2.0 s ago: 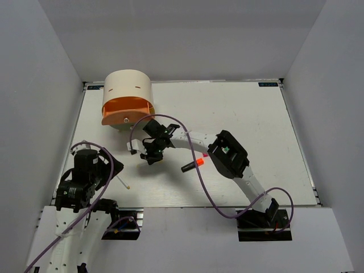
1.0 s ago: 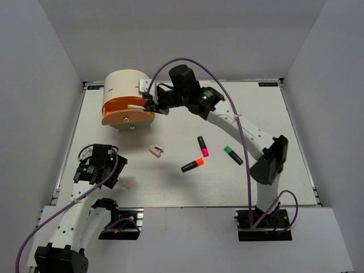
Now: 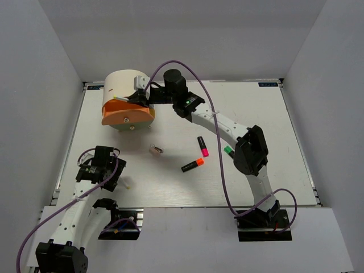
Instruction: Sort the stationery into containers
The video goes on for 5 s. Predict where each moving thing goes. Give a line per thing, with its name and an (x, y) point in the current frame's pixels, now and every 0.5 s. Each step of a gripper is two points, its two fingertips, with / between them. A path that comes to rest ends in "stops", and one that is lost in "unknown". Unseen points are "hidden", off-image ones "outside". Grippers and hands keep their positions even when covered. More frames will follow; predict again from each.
white pen with yellow cap: (122, 181) (122, 181) (122, 181) (122, 181) (124, 164) (122, 131) (120, 97) (123, 93) (129, 101) hidden hidden
robot's left gripper: (116, 182)/(124, 167) (116, 183)/(123, 167) (118, 185)/(123, 175) (120, 183)/(123, 178) (124, 167)/(125, 166) (127, 119)/(127, 118) (123, 92)/(124, 91) (126, 93)/(126, 92) (129, 102)/(129, 101) (127, 105)/(131, 96) (118, 104)/(118, 104)
robot's right gripper: (128, 100)/(128, 99) (128, 107)/(129, 98) (157, 84)/(158, 83) (191, 110)/(192, 109) (200, 120)/(206, 112) (205, 123)/(205, 123) (207, 130)/(207, 130) (208, 131)/(208, 131) (208, 132)/(208, 132) (208, 132)/(209, 131) (192, 122)/(193, 121)

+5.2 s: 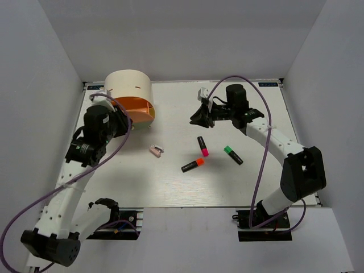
orange drawer: (128, 112) (128, 112) (128, 112) (128, 107) (128, 102) stops
robot's left gripper: (126, 121)/(131, 120) (129, 131)/(141, 129) (122, 120)/(134, 118) (122, 118)/(134, 115) (121, 115)/(132, 110) (121, 113)/(132, 108) (124, 129)/(129, 126) (125, 137)/(129, 129) (126, 122)/(128, 115) (127, 120)/(128, 115) (128, 119)/(129, 114)
robot's right gripper: (190, 122)/(190, 118) (196, 132)/(197, 128) (197, 135)/(198, 130) (199, 137)/(200, 132) (199, 137)/(200, 132) (199, 138)/(200, 133) (200, 139)/(201, 134) (203, 143)/(204, 138) stops

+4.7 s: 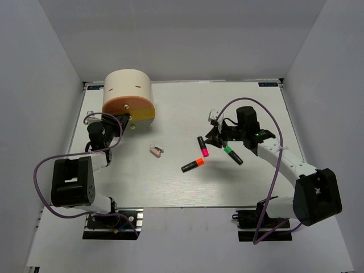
pink-capped black highlighter: (203, 146) (203, 146) (203, 146) (203, 146) (203, 146) (203, 146) (205, 146) (203, 150) (175, 116) (149, 112) (138, 112)
yellow drawer: (129, 111) (129, 111) (129, 115) (130, 120) stops
robot's left gripper: (127, 119)/(128, 114) (129, 119)/(130, 115) (130, 117)/(130, 114) (130, 130)/(131, 127) (129, 138)/(133, 130) (123, 144)/(131, 138) (121, 151)/(130, 145) (121, 153)/(131, 147) (122, 154)/(131, 148) (122, 154)/(131, 149) (123, 156)/(132, 151)
robot's right gripper: (204, 141)/(205, 136) (204, 142)/(205, 137) (204, 141)/(206, 137) (202, 148)/(207, 132) (200, 138)/(205, 130) (199, 144)/(206, 137) (200, 146)/(208, 140) (198, 149)/(201, 146) (170, 115)/(171, 109) (143, 114)/(143, 108) (133, 114)/(133, 108)

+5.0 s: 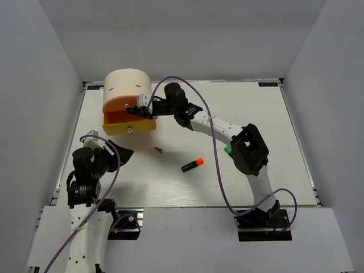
pink-capped black highlighter: (138, 112) (136, 118) hidden (135, 121) (135, 121) (135, 121) (135, 121) hidden hidden hidden hidden
orange-capped black highlighter: (192, 165) (192, 165) (192, 165) (192, 165) (192, 165) (193, 165) (193, 164) (167, 128) (137, 116) hidden hidden
robot's left gripper: (123, 156)/(132, 151) (128, 150)/(138, 147) (139, 137)/(148, 136) (186, 144)/(195, 148) (192, 158)/(201, 165) (191, 161)/(197, 168) (193, 163)/(197, 167) (177, 121)/(182, 121) (133, 120)/(137, 116) (125, 113)/(127, 108) (127, 110)/(128, 105)
robot's right gripper: (134, 114)/(134, 108) (138, 112)/(139, 100) (186, 109)/(196, 95) (221, 124)/(229, 118) (233, 135)/(242, 131) (235, 134)/(244, 131) (234, 138)/(243, 134) (232, 142)/(241, 138) stops

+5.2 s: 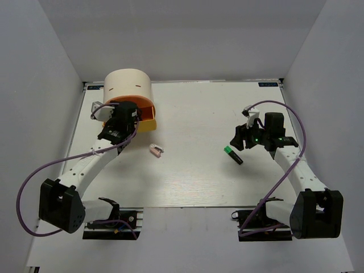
green-capped black highlighter: (233, 155) (233, 155) (233, 155) (233, 155) (214, 124) (184, 106) (150, 108) (141, 113) (140, 113) hidden hidden
robot's left gripper: (127, 112)/(129, 102) (127, 108)/(133, 95) (124, 139)/(137, 129) (124, 157)/(137, 147) (123, 163)/(136, 153) (123, 164)/(135, 153) (123, 164)/(135, 153) (123, 166)/(134, 154) stops
robot's right gripper: (231, 142)/(240, 137) (234, 147)/(244, 142) (228, 152)/(238, 146) (229, 155)/(234, 151) (218, 138)/(220, 134) (170, 105)/(170, 99) (141, 110)/(140, 104) (134, 114)/(134, 108) (135, 114)/(134, 109) (137, 121)/(136, 108) (139, 119)/(138, 108)

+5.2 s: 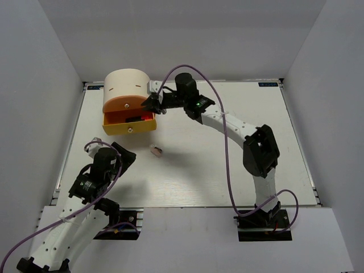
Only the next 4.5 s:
yellow drawer: (130, 121) (130, 121) (130, 121) (128, 118) (126, 115) (126, 112) stops
robot's left gripper: (123, 166)/(134, 154) (132, 148)/(138, 144) (134, 131)/(146, 127) (131, 127)/(142, 122) (129, 125)/(139, 120) (130, 119)/(138, 114) (131, 119)/(140, 114) (130, 117)/(140, 112) (130, 134)/(141, 125) (134, 147)/(139, 135)
robot's right gripper: (141, 108)/(141, 105) (174, 104)/(175, 101) (203, 124)/(206, 118) (208, 123)/(212, 117) (210, 125)/(214, 120) (211, 126)/(215, 121) (212, 126)/(216, 121) (213, 126)/(217, 121) (211, 132)/(220, 120) (216, 130)/(218, 127)

